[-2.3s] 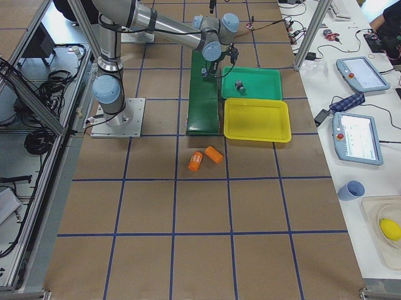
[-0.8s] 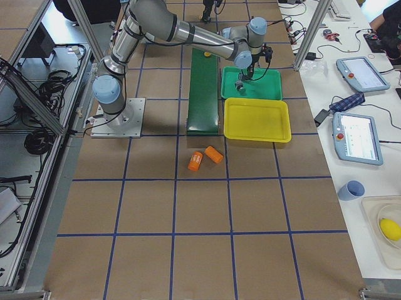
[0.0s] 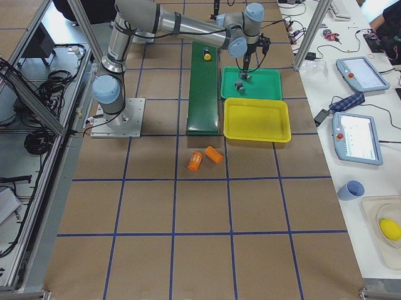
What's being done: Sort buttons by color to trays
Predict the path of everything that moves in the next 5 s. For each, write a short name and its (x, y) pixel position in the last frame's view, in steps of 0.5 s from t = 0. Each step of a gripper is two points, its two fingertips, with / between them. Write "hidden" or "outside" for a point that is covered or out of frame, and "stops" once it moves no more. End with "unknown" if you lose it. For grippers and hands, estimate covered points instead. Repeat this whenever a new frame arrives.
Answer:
yellow push button: (207, 54) (207, 57) (207, 60) (207, 63) (207, 65) (209, 66) (213, 68) (217, 70) (223, 76) (231, 92) (240, 107)
robot's left gripper: (219, 19)/(218, 22) (215, 32)/(216, 35) (210, 35)/(211, 40) (212, 21)/(213, 29) outside/(209, 1) outside stops
robot's right gripper: (247, 60)/(244, 72) (238, 57)/(231, 68) (228, 59)/(216, 66) (221, 63)/(207, 67) (217, 60)/(203, 63) (215, 62)/(201, 65) (215, 65)/(201, 68) (212, 69)/(207, 70) (223, 72)/(219, 74) (235, 90)/(232, 93) (243, 106)/(241, 110)

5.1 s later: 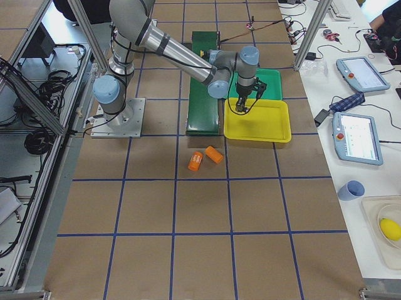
yellow push button: (206, 54) hidden hidden hidden hidden (206, 65) (206, 67) (206, 69) (207, 70) (207, 71) (210, 73)
robot's right gripper: (243, 107)/(241, 112) (245, 102)/(240, 113) (238, 86)/(232, 98) (220, 67)/(215, 80) (212, 64)/(209, 76) (215, 63)/(215, 75) (217, 62)/(219, 73) (215, 63)/(217, 74) (213, 65)/(215, 76) (211, 70)/(212, 76) (215, 69)/(216, 74)

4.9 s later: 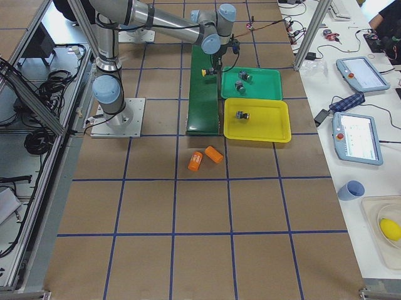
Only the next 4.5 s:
yellow push button: (208, 72) (229, 82) (240, 95) (249, 106) stops
robot's right gripper: (214, 70)/(215, 74) (232, 76)/(233, 81) (250, 92)/(251, 97) (253, 94)/(255, 102) (238, 73)/(239, 85) (204, 42)/(204, 55) (193, 45)/(193, 58) (198, 47)/(198, 59) stops

